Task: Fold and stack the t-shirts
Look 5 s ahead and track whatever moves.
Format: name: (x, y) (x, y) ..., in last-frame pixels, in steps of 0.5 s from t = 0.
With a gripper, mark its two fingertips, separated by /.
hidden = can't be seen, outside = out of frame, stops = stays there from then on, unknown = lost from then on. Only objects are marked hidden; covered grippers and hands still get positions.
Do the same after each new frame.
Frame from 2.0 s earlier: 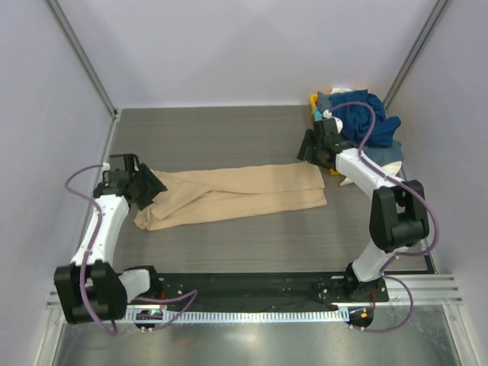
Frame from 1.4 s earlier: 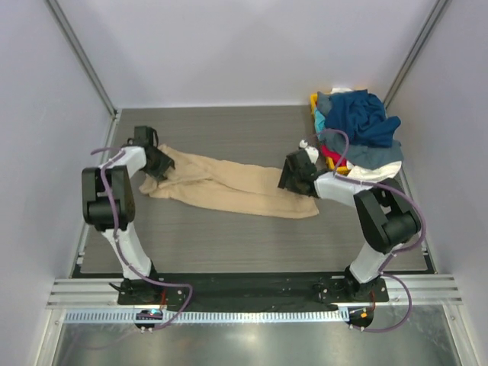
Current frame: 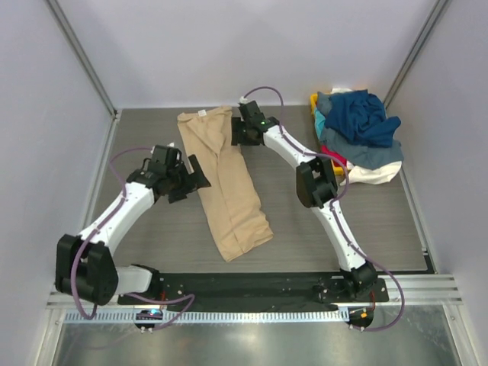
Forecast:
tan t-shirt: (225, 183) (233, 181) (247, 180) (247, 180) (247, 180) (247, 180) (247, 180) (247, 183) (246, 183) (246, 172) (246, 166)
robot's left gripper: (188, 195)/(209, 184) (191, 212)/(211, 202) (196, 219)/(217, 211) (209, 235)/(228, 229) (216, 236)/(230, 231) (215, 241)/(228, 235) (219, 248)/(230, 243) (220, 249)/(220, 249) (221, 255)/(221, 255) (220, 221)/(220, 221) (224, 180)/(224, 180)
robot's right gripper: (231, 143)/(243, 143) (246, 143)/(246, 143) (263, 144)/(275, 148) (274, 190)/(290, 193) (257, 230)/(270, 232) (264, 241)/(279, 243) (266, 246)/(268, 246) (271, 249)/(271, 249) (271, 263)/(271, 263) (272, 220)/(272, 220) (277, 182)/(277, 182)

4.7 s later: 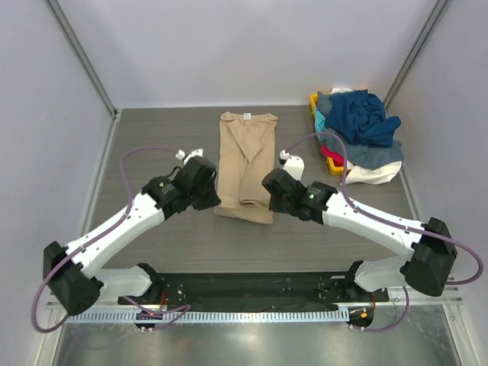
robot's left gripper: (219, 200)/(219, 200) (224, 177)/(224, 177) (224, 172)/(224, 172) (210, 152)/(229, 143) (199, 179)/(217, 170) (203, 197)/(219, 188) (210, 208)/(222, 202) (219, 203)/(223, 201) (224, 211)/(224, 211) (215, 206)/(215, 206) (213, 162)/(213, 162)
robot's right gripper: (274, 202)/(274, 202) (277, 178)/(277, 178) (273, 171)/(273, 171) (269, 150)/(285, 150) (267, 185)/(283, 187) (267, 201)/(273, 203) (266, 203)/(275, 205) (270, 207)/(271, 207) (272, 210)/(272, 210) (272, 204)/(273, 204) (270, 158)/(271, 158)

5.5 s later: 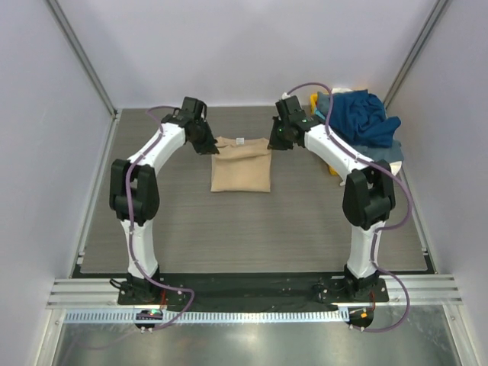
tan t-shirt: (241, 165) (240, 162) (240, 160) (240, 160) (242, 160) (246, 160) (246, 162) (247, 162) (238, 160) (164, 139) (151, 139)
robot's left gripper: (218, 151)/(218, 151) (214, 140)/(215, 140) (195, 125)/(204, 117) (204, 153)/(213, 146) (206, 154)/(214, 148) (212, 151)/(220, 145) (212, 151)/(220, 144) (218, 146)/(226, 139) (231, 142)/(231, 142) (141, 121)/(142, 121) (129, 122)/(145, 113)
robot's right gripper: (271, 146)/(271, 146) (264, 135)/(272, 138) (272, 117)/(286, 121) (249, 146)/(260, 147) (266, 157)/(275, 158) (269, 158)/(281, 158) (276, 160)/(292, 160) (281, 156)/(298, 156) (285, 166)/(302, 166) (286, 172)/(303, 172) (281, 178)/(297, 178)

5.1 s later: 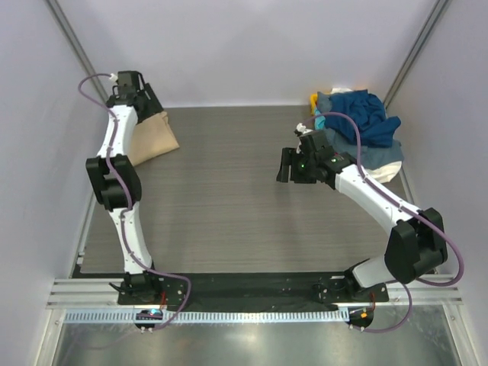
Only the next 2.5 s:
tan t-shirt: (149, 139) (148, 139) (145, 136) (141, 134) stops
robot's left gripper: (142, 120)/(158, 111) (151, 157)/(161, 145) (143, 156)/(152, 147) (120, 146)/(134, 137) (126, 146)/(143, 134) (141, 169)/(164, 157)

